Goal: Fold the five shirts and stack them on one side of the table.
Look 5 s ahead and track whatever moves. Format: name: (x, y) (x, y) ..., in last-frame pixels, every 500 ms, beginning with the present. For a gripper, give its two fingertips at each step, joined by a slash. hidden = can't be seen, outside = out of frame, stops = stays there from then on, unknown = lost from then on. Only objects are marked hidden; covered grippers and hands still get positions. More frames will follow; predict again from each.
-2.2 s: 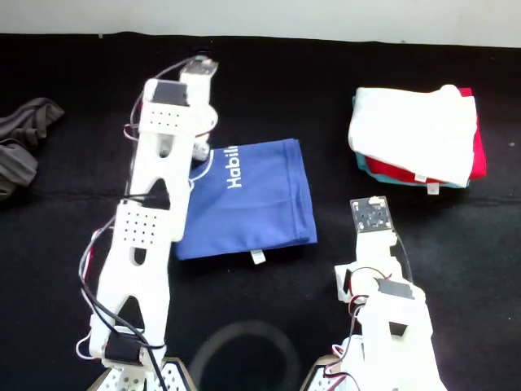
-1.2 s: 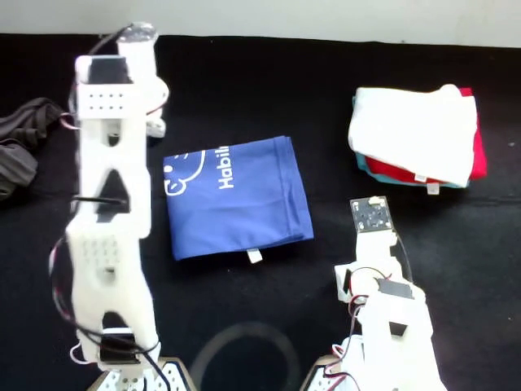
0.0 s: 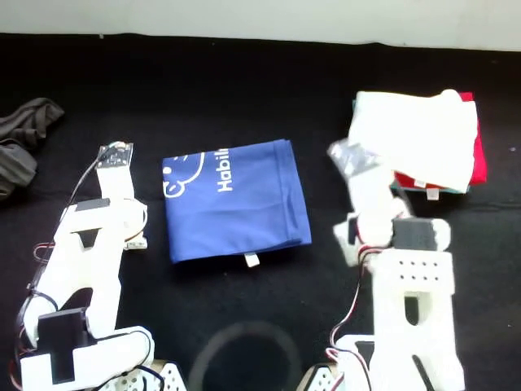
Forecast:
blue printed shirt: (235, 202) (235, 202) (235, 202) (235, 202) (235, 202) (265, 194) (295, 147) (340, 128) (385, 109) (402, 116) (411, 122)
right gripper: (357, 236)/(364, 235) (311, 178)/(324, 175) (267, 181)/(293, 172) (260, 190)/(288, 181) (268, 183)/(275, 181) (301, 166)/(308, 165) (328, 112)/(335, 110) (371, 99)/(378, 98) (414, 86)/(422, 86) (434, 100)/(441, 100) (452, 116)/(459, 116)

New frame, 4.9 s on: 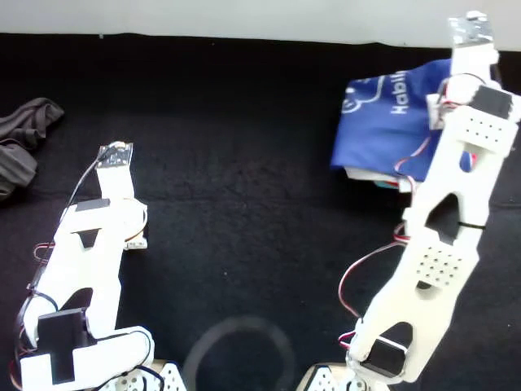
blue printed shirt: (407, 122) (426, 122) (406, 96) (381, 91) (405, 112) (427, 125) stops
right gripper: (448, 113)/(455, 114) (467, 125)/(475, 126) (443, 77)/(450, 77) (412, 70)/(419, 69) (438, 110)/(446, 109) (460, 130)/(471, 130) (467, 96)/(486, 100) (479, 137)/(495, 140) (478, 112)/(494, 115) (422, 106)/(440, 107) (381, 132)/(399, 130)

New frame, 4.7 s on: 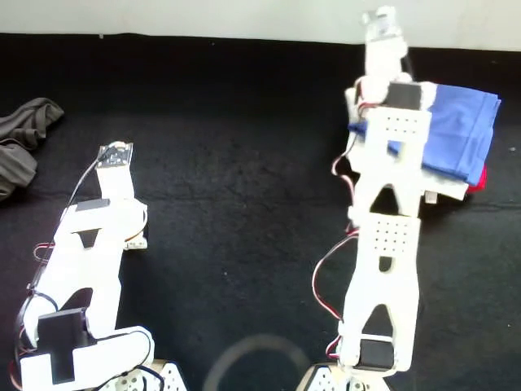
left gripper: (122, 237)/(128, 237) (122, 237)/(128, 237) (122, 237)/(128, 237) (122, 237)/(128, 237) (122, 237)/(128, 237) (122, 237)/(128, 237) (122, 237)/(128, 237) (120, 235)/(126, 235) (48, 194)/(83, 191) (10, 174)/(51, 168) (7, 169)/(28, 166)
right gripper: (366, 115)/(386, 113) (391, 144)/(408, 141) (400, 113)/(419, 110) (364, 128)/(382, 122) (369, 111)/(388, 106) (341, 186)/(354, 181) (326, 267)/(333, 264) (325, 274)/(332, 271) stops

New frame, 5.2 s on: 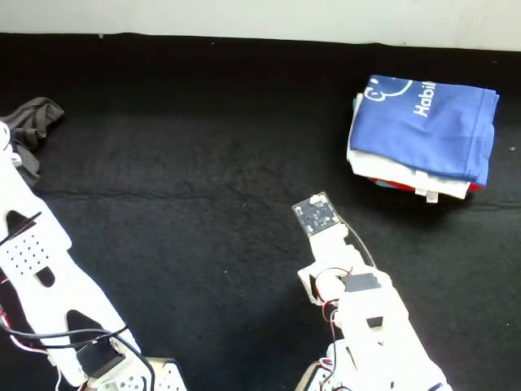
gray printed shirt: (18, 147) (18, 147) (18, 147) (18, 147) (20, 145) (58, 151) (114, 151) (102, 161) (77, 180) (72, 218) (70, 220)
left gripper: (5, 165)/(11, 163) (17, 168)/(47, 165) (17, 173)/(52, 170) (13, 175)/(40, 173) (27, 146)/(33, 144) (102, 71)/(111, 70) (119, 21)/(135, 20) outside outside outside outside
right gripper: (325, 275)/(331, 272) (325, 275)/(331, 272) (325, 275)/(331, 272) (325, 275)/(331, 272) (325, 275)/(331, 272) (325, 275)/(331, 272) (325, 275)/(331, 272) (325, 275)/(331, 272) (317, 267)/(324, 264) (266, 225)/(274, 220) (172, 177)/(193, 161)

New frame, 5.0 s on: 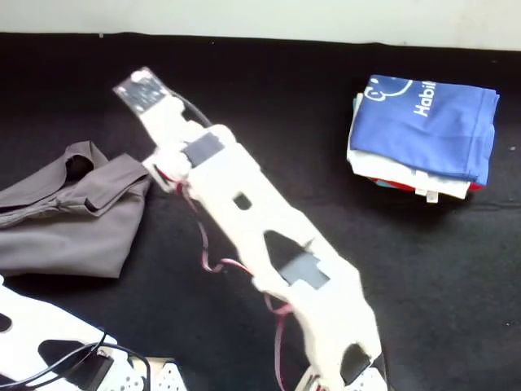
gray printed shirt: (70, 220) (70, 220) (71, 220) (81, 213) (122, 185) (187, 137) (217, 142) (224, 183) (227, 204) (227, 212) (228, 220)
left gripper: outside outside outside outside outside (35, 72)/(45, 70) (52, 102)/(61, 101) (80, 152)/(88, 152) (94, 190)/(105, 194) (98, 218)/(115, 229) (103, 246)/(125, 265)
right gripper: (172, 177)/(193, 161) (148, 191)/(160, 182) (137, 191)/(144, 186) (177, 160)/(184, 155) (260, 104)/(269, 101) (334, 34)/(346, 32) (357, 31)/(370, 29) (348, 72)/(358, 69) (344, 113)/(353, 111) (344, 156)/(353, 153) (344, 198)/(353, 195)

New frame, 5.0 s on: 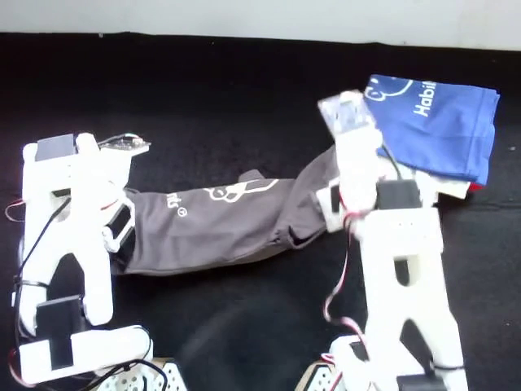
gray printed shirt: (228, 220) (229, 224) (230, 225) (230, 225) (228, 226) (225, 228) (223, 230) (223, 230) (224, 228) (224, 220) (218, 193)
left gripper: (103, 246)/(125, 265) (102, 249)/(141, 271) (96, 259)/(136, 284) (91, 263)/(128, 284) (86, 266)/(119, 283) (79, 270)/(106, 286) (80, 271)/(108, 288) (87, 269)/(119, 288) (92, 266)/(125, 284) (88, 245)/(101, 252) (59, 174)/(68, 175)
right gripper: (344, 198)/(353, 195) (343, 223)/(351, 220) (342, 226)/(350, 224) (342, 228)/(350, 226) (342, 229)/(350, 227) (342, 230)/(350, 227) (342, 230)/(350, 227) (342, 230)/(350, 227) (342, 227)/(350, 224) (350, 195)/(359, 193) (373, 119)/(385, 117)

